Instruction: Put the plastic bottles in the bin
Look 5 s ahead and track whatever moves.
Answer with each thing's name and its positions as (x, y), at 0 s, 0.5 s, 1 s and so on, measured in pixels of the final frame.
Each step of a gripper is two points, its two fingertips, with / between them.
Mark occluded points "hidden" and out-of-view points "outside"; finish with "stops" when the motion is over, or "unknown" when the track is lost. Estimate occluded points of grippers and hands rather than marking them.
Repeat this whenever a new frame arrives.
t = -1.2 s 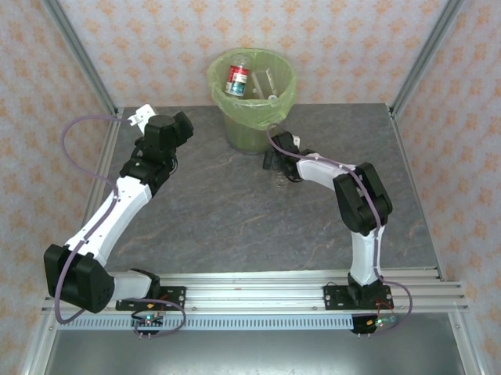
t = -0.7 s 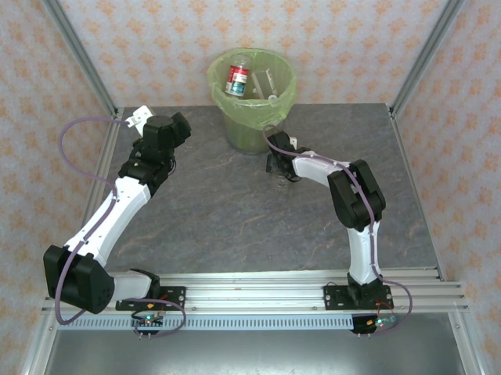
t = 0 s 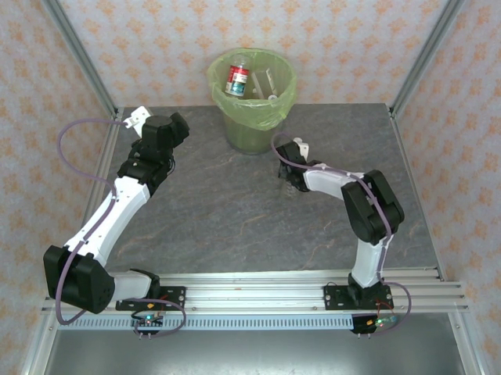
clear plastic bottle with red-white label: (294, 169) (296, 163) (299, 158) (301, 142) (303, 106) (289, 71) (279, 51) (271, 55) (259, 72) (255, 84) (261, 90)
robot's left gripper: (148, 137)/(173, 119) (152, 139)/(177, 121) (154, 139)/(179, 122) (156, 140)/(180, 123) (155, 141)/(180, 125) (151, 148)/(176, 131) (146, 153)/(171, 136) (144, 156)/(169, 138) (146, 157)/(171, 140) (147, 158)/(172, 141) (136, 161)/(162, 145)
robot's right gripper: (287, 169)/(300, 170) (291, 164)/(304, 167) (291, 158)/(303, 161) (293, 143)/(305, 146) (298, 100)/(308, 104) (279, 67)/(289, 71) (271, 50)/(284, 52) (262, 54)/(277, 53) (256, 66)/(278, 63) (266, 65)/(296, 57) (289, 101)/(320, 94)

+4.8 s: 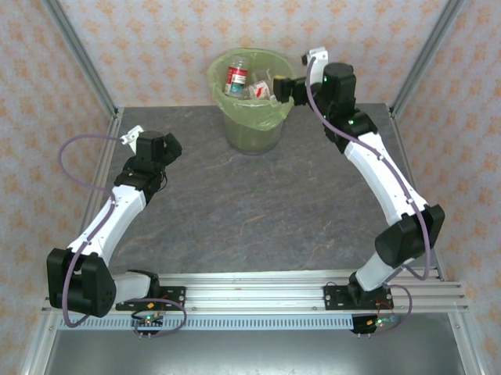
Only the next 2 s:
robot's left gripper: (143, 158)/(168, 141) (123, 167)/(149, 150) (136, 174)/(163, 166) (149, 179)/(176, 175) (144, 178)/(172, 173)
robot's right gripper: (278, 78)/(309, 70) (315, 121)/(347, 120) (351, 158)/(379, 168) (339, 172)/(365, 179) (337, 174)/(364, 180)

